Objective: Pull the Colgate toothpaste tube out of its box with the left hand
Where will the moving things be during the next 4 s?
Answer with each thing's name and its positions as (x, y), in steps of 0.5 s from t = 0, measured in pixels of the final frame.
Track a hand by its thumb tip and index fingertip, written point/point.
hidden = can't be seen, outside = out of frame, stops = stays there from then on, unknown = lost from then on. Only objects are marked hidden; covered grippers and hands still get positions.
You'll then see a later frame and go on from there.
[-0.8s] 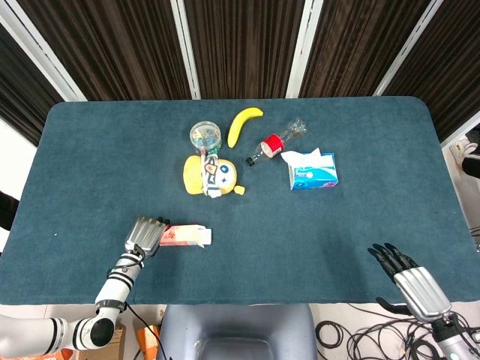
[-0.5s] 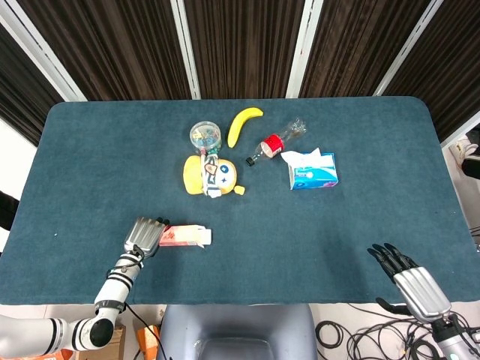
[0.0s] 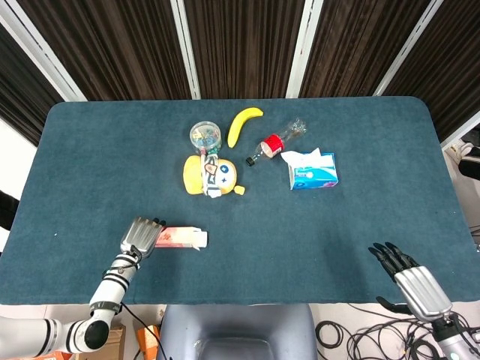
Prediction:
red and pink Colgate box: (169, 237) (142, 225) (125, 218) (122, 217) (107, 206) (122, 218) (158, 246) stops
left robot hand: (151, 247)/(163, 224) (136, 233)/(142, 212) (130, 227)/(133, 208) (130, 226)/(133, 207) (106, 215)/(111, 193) (112, 228)/(119, 204) (139, 258)/(151, 230) (130, 264)/(143, 227) (103, 269)/(109, 228)
right robot hand: (377, 298)/(369, 248) (376, 299)/(367, 248) (377, 299)/(370, 248) (384, 290)/(382, 241) (384, 289)/(383, 241) (384, 288)/(383, 240) (384, 289)/(382, 240) (384, 289)/(382, 240) (391, 282)/(395, 233)

